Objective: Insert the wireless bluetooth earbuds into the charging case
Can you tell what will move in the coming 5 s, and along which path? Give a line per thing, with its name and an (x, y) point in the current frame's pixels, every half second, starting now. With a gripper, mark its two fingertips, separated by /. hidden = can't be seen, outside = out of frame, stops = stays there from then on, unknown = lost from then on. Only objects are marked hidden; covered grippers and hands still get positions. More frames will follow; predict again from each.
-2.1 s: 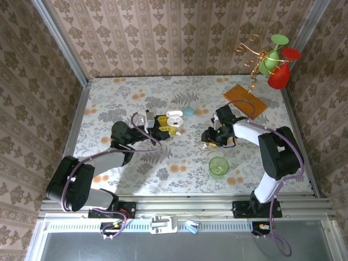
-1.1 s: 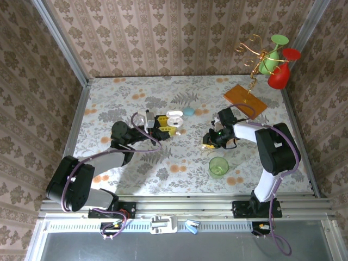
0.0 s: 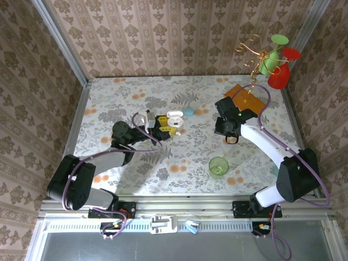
white charging case: (175, 119) (176, 119) (176, 119) (177, 119) hidden hidden hidden hidden hidden (169, 116) (168, 115)
robot's left gripper: (174, 121)/(176, 127) (175, 122)/(177, 127) (175, 120)/(177, 125) (174, 118)/(177, 124) (174, 118)/(177, 124) (174, 119)/(177, 124) (174, 119)/(177, 124) (174, 119)/(177, 124) (171, 118)/(174, 123) (167, 117)/(170, 122) (167, 117)/(170, 123)
robot's right gripper: (223, 130)/(224, 130) (218, 126)/(219, 126) (193, 116)/(194, 116) (177, 117)/(177, 117) (174, 118)/(174, 118) (173, 116)/(174, 116) (174, 117)/(175, 117) (171, 118)/(177, 118) (191, 112)/(201, 112) (191, 122)/(200, 124) (173, 127)/(180, 128)

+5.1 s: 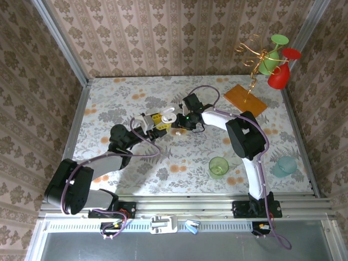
white earbud: (178, 133) (177, 134) (177, 137) (176, 139) (176, 140) (178, 135) (183, 125) (179, 118) (170, 113) (168, 115) (167, 116)
robot's right gripper: (172, 126)/(179, 128) (173, 131)/(178, 132) (174, 133)/(178, 133) (174, 136)/(177, 135) (175, 138)/(177, 137) (178, 136)/(179, 136) (185, 123)/(186, 123) (178, 117)/(179, 117) (171, 113)/(173, 112) (170, 113)/(172, 113) (169, 114)/(171, 113)

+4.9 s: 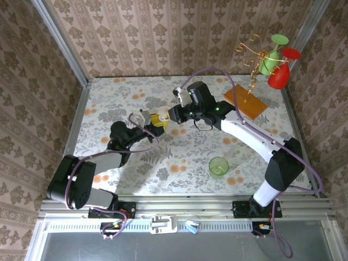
white charging case: (164, 114) (165, 114) (166, 116) (166, 117) (165, 116) (165, 116) (167, 116) (187, 118) (194, 129) stops
robot's left gripper: (164, 118)/(167, 122) (164, 117)/(167, 121) (166, 119)/(169, 124) (165, 118)/(168, 123) (163, 115)/(166, 121) (164, 116)/(167, 121) (161, 112)/(169, 125) (159, 124)/(171, 140) (159, 128)/(170, 143) (122, 116)/(141, 122) (104, 127)/(124, 128)
robot's right gripper: (169, 114)/(170, 113) (168, 113)/(173, 110) (165, 103)/(174, 100) (168, 112)/(178, 109) (172, 113)/(182, 116) (167, 112)/(169, 118) (170, 114)/(170, 117) (190, 118)/(192, 120) (193, 125)/(201, 129) (212, 110)/(231, 112) (234, 125)/(254, 126)

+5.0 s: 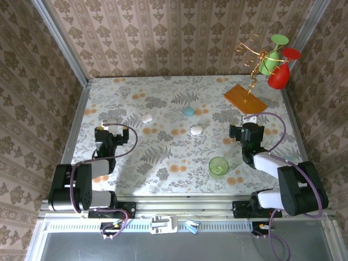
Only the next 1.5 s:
robot's right gripper: (235, 125)/(255, 126) (233, 122)/(252, 122) stops

